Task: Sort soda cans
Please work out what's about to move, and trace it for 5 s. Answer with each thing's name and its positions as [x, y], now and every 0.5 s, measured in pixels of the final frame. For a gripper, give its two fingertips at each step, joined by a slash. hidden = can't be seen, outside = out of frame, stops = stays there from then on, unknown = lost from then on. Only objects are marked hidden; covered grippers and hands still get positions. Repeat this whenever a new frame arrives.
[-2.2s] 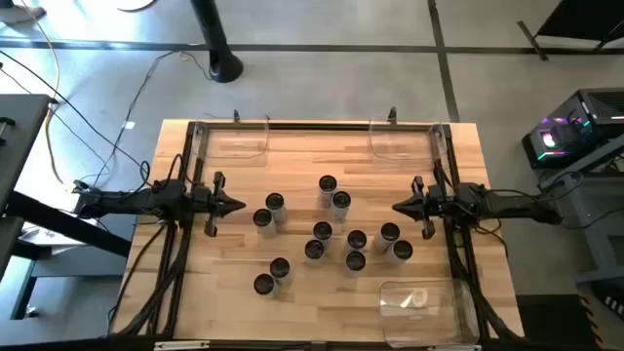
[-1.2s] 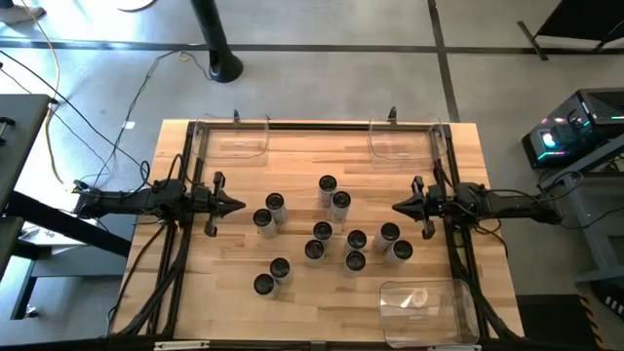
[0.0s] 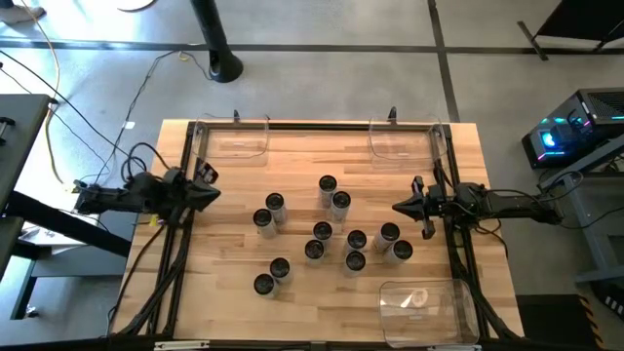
silver can with black top: [265, 223] [265, 223] [265, 223] [265, 223] [263, 221] [264, 221] [267, 221] [273, 221] [274, 217] [274, 213] [272, 209]
robot's left gripper: [222, 194]/[221, 195] [255, 194]/[253, 210] [258, 207]/[261, 224] [259, 218]/[266, 233] [250, 209]/[256, 226] [253, 208]/[258, 225] [258, 207]/[264, 223] [264, 210]/[272, 226] [264, 208]/[274, 222] [264, 201]/[277, 217] [267, 200]/[278, 214]

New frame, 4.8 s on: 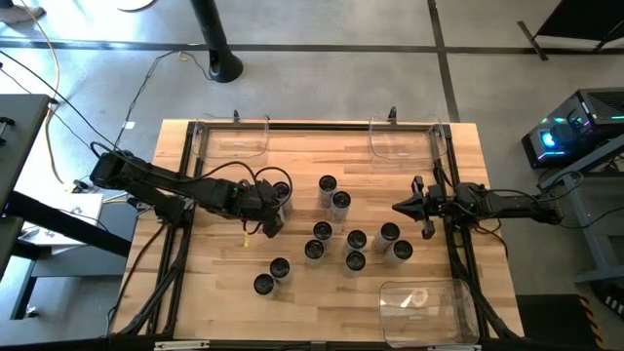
silver can with black top: [274, 211] [268, 206] [258, 162] [248, 119] [253, 127] [257, 128] stops
robot's left gripper: [266, 198]/[279, 214] [259, 201]/[269, 213] [244, 155]/[255, 167] [236, 105]/[249, 113] [244, 116]/[256, 122] [246, 115]/[259, 122] [248, 113]/[262, 120] [243, 105]/[257, 115] [271, 141]/[278, 159] [278, 175]/[280, 196] [277, 189]/[278, 211]
robot's right gripper: [392, 207]/[392, 207] [392, 207]/[392, 207] [392, 207]/[392, 207] [392, 208]/[392, 207] [392, 207]/[392, 207] [392, 208]/[392, 208] [392, 207]/[392, 207] [392, 207]/[392, 207] [392, 208]/[392, 208] [392, 207]/[392, 207] [405, 188]/[405, 188]

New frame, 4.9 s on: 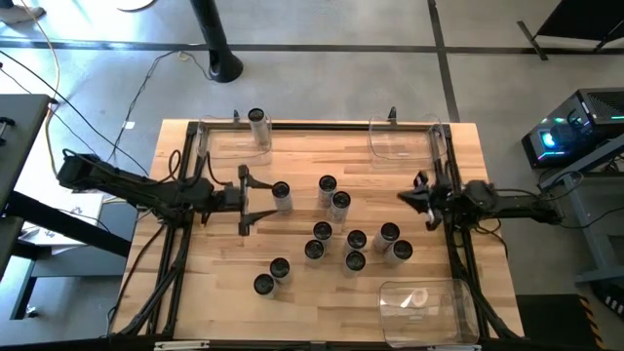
silver can with black top: [315, 253] [315, 253] [315, 253] [315, 253] [315, 253] [315, 253] [309, 249] [294, 238] [279, 224] stops
robot's left gripper: [278, 189]/[278, 211] [280, 197]/[281, 220] [279, 191]/[283, 213] [271, 192]/[276, 214] [272, 195]/[277, 216] [272, 195]/[277, 216] [272, 195]/[277, 216] [267, 201]/[271, 223] [249, 202]/[256, 222] stops
robot's right gripper: [398, 193]/[398, 193] [412, 199]/[412, 198] [355, 226]/[351, 212] [320, 260]/[307, 241] [314, 260]/[301, 243] [316, 257]/[304, 240] [312, 256]/[302, 241] [295, 242]/[288, 226] [284, 230]/[280, 213] [283, 231]/[280, 215] [280, 233]/[275, 213]

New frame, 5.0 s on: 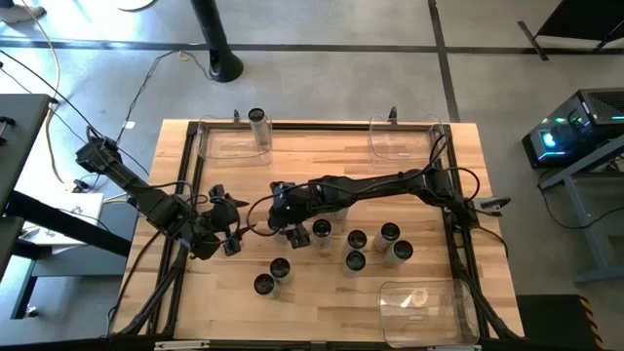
silver can with black top: [279, 227] [278, 227] [278, 227] [278, 227] [278, 227] [279, 227] [272, 222] [241, 163] [250, 133] [253, 136] [256, 138]
robot's left gripper: [250, 204]/[256, 224] [248, 196]/[257, 215] [259, 212]/[263, 232] [270, 210]/[271, 232] [276, 210]/[277, 231] [281, 217]/[283, 235] [268, 203]/[271, 220] [231, 146]/[242, 159] [239, 120]/[252, 129] [255, 124]/[266, 133] [258, 129]/[270, 139]
robot's right gripper: [280, 233]/[275, 213] [284, 222]/[281, 201] [340, 225]/[341, 202] [351, 226]/[355, 202] [348, 232]/[351, 208] [348, 232]/[351, 208] [348, 232]/[351, 208] [348, 232]/[351, 208] [346, 224]/[349, 200] [346, 226]/[349, 203] [343, 230]/[346, 206]

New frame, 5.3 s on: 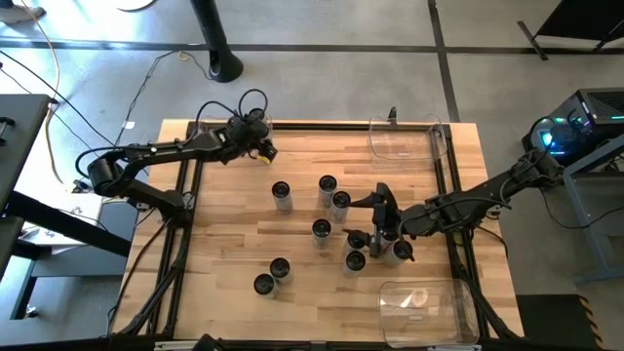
robot's left gripper: [256, 129]/[269, 140] [254, 125]/[268, 136] [245, 129]/[258, 142] [235, 140]/[245, 148] [241, 141]/[250, 148] [249, 144]/[256, 151] [248, 144]/[256, 150] [240, 139]/[248, 145] [245, 139]/[253, 145] [235, 132]/[243, 137] [252, 150]/[258, 159]

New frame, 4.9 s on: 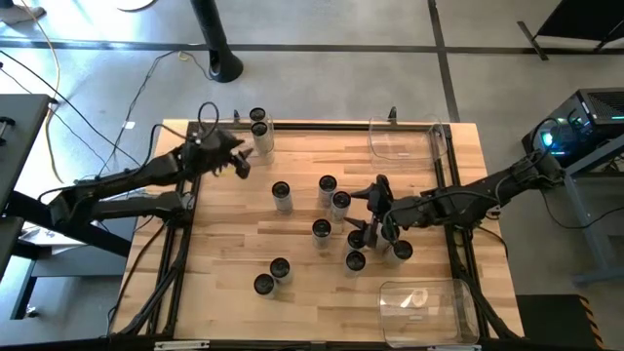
silver can with black top: [399, 253] [399, 253] [399, 253] [399, 253] [397, 253] [395, 250] [400, 238] [409, 222] hidden [386, 130] [382, 128]
robot's left gripper: [246, 143]/[254, 151] [259, 165]/[265, 176] stops
robot's right gripper: [342, 218]/[347, 197] [383, 242]/[389, 222] [401, 268]/[410, 248] [404, 261]/[415, 243] [395, 255]/[406, 234] [388, 257]/[398, 237] [407, 252]/[415, 238] [407, 223]/[417, 210] [400, 162]/[411, 149] [386, 124]/[396, 114] [374, 129]/[383, 120]

